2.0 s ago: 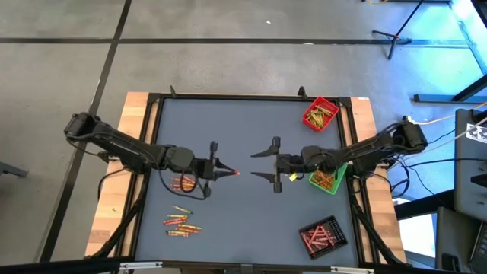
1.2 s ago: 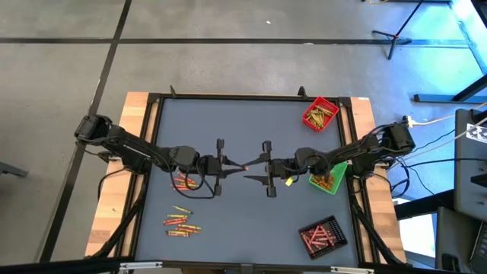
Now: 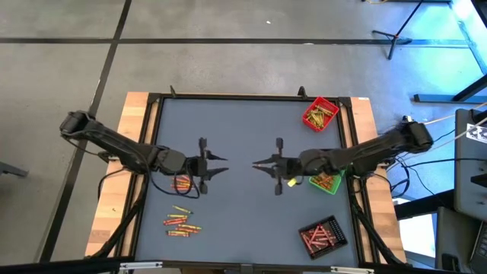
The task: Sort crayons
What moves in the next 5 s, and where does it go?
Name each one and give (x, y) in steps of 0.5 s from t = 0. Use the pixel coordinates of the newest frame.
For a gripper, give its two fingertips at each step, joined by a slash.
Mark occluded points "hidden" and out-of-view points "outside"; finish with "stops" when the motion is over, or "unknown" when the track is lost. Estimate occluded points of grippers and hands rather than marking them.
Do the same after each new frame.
orange crayon: (255, 166) (285, 172) (300, 188) hidden hidden hidden hidden hidden hidden hidden hidden
robot's right gripper: (252, 167)/(252, 164) (282, 174)/(282, 172) (293, 177)/(294, 175) (297, 194)/(297, 184) (301, 192)/(300, 185) (298, 187)/(298, 186) (295, 177)/(295, 176) (318, 166)/(318, 166) (328, 167)/(328, 166) (330, 169)/(331, 168) (309, 167)/(315, 160)

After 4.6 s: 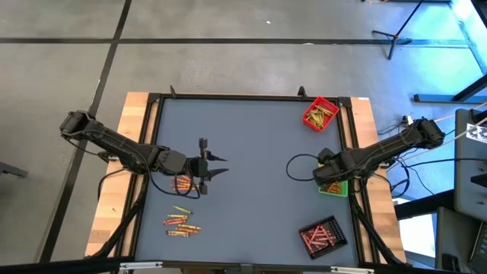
orange crayon: (186, 179) (186, 179) (186, 179) (186, 179) (186, 179) (186, 179) hidden (218, 168) (229, 174) (236, 178) (236, 179)
robot's left gripper: (229, 161)/(228, 169) (223, 163)/(223, 170) (191, 169)/(191, 176) (188, 173)/(187, 179) (186, 173)/(185, 179) (187, 176)/(187, 176) (199, 162)/(199, 163) (220, 168)/(220, 169) (234, 177)/(233, 177) (238, 177)/(238, 178) (239, 179)/(239, 180)
robot's right gripper: (329, 171)/(333, 168) (294, 163)/(300, 156) (264, 172)/(266, 162) (258, 181)/(259, 171) (258, 181)/(258, 171) (258, 181)/(258, 171) (258, 181)/(259, 171) (254, 182)/(255, 169) (247, 181)/(248, 165) (241, 178)/(243, 161) (236, 181)/(238, 164)

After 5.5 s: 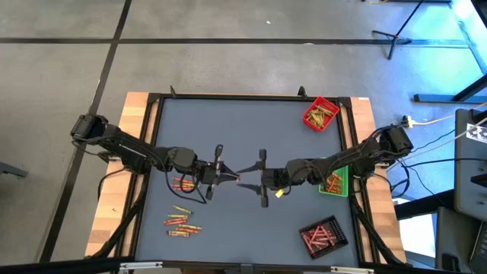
robot's left gripper: (240, 177)/(240, 178) (240, 176)/(240, 177) (240, 177)/(240, 178) (232, 165)/(232, 172) (228, 161)/(228, 168) (228, 161)/(227, 169) (228, 161)/(227, 169) (228, 160)/(228, 168) (211, 165)/(210, 172) (186, 176)/(185, 182) (178, 177)/(177, 182)
robot's right gripper: (237, 184)/(236, 172) (232, 181)/(232, 174) (232, 180)/(232, 179) (247, 174)/(247, 173) (291, 166)/(292, 165) (323, 168)/(324, 167) (331, 172)/(332, 171) (320, 170)/(327, 164) (274, 162)/(278, 153) (258, 172)/(260, 162) (256, 171)/(258, 161)

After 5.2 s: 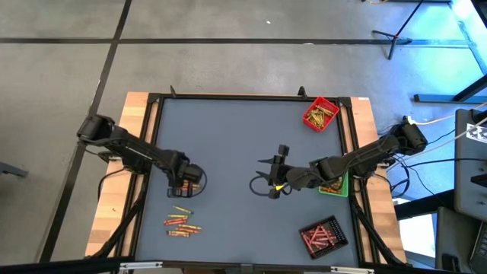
orange crayon: (182, 180) (182, 180) hidden (227, 173) (237, 172) (238, 173) hidden hidden hidden hidden hidden
robot's left gripper: (179, 176)/(178, 181) (179, 177)/(179, 177) (200, 167)/(200, 167) (229, 172)/(229, 173) (239, 170)/(239, 170) (240, 171)/(240, 173) (232, 167)/(232, 174) stops
robot's right gripper: (256, 171)/(258, 161) (256, 171)/(258, 161) (255, 170)/(258, 159) (243, 180)/(245, 163) (236, 181)/(236, 167) (236, 174)/(236, 172) (248, 171)/(248, 170) (290, 168)/(290, 167) (321, 170)/(322, 169) (326, 176)/(327, 175) (322, 180)/(330, 174)

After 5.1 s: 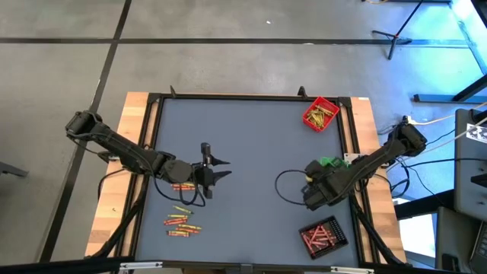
yellow crayon: (189, 184) (189, 184) hidden hidden hidden hidden (229, 170) (231, 171) (231, 174) (231, 174) hidden
orange crayon: (181, 186) (181, 186) (181, 186) (181, 186) (182, 191) (183, 197) (183, 202) stops
robot's left gripper: (231, 164)/(231, 171) (219, 169)/(218, 176) (200, 181)/(199, 187) (200, 181)/(200, 187) (201, 183)/(200, 183) (210, 170)/(210, 171) (230, 168)/(230, 169) (231, 169)/(230, 170) (233, 172)/(233, 172) (233, 173)/(233, 173) (230, 163)/(230, 170)
robot's right gripper: (315, 178)/(323, 171) (272, 167)/(278, 156) (261, 168)/(264, 156) (260, 168)/(264, 156) (260, 168)/(264, 156) (259, 169)/(264, 155) (258, 170)/(264, 154) (241, 174)/(245, 158) (229, 178)/(231, 165) (229, 173)/(229, 172) (235, 165)/(235, 164)

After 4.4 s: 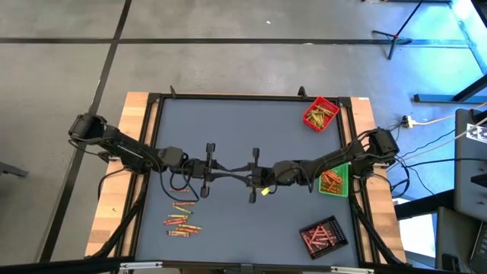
yellow crayon: (231, 174) hidden hidden hidden hidden hidden hidden (320, 116) stops
robot's left gripper: (233, 173)/(233, 173) (233, 166)/(232, 172) (218, 149)/(219, 156) (218, 148)/(219, 155) (218, 148)/(219, 155) (218, 148)/(219, 155) (218, 148)/(219, 155) (211, 162)/(211, 169) (190, 181)/(189, 188) (180, 187)/(179, 193) (181, 189)/(180, 191)
robot's right gripper: (229, 175)/(229, 171) (232, 169)/(232, 168) (266, 138)/(266, 138) (304, 114)/(305, 114) (318, 111)/(319, 111) (317, 116)/(318, 115) (309, 112)/(316, 108) (273, 137)/(277, 129) (261, 172)/(262, 162) stops

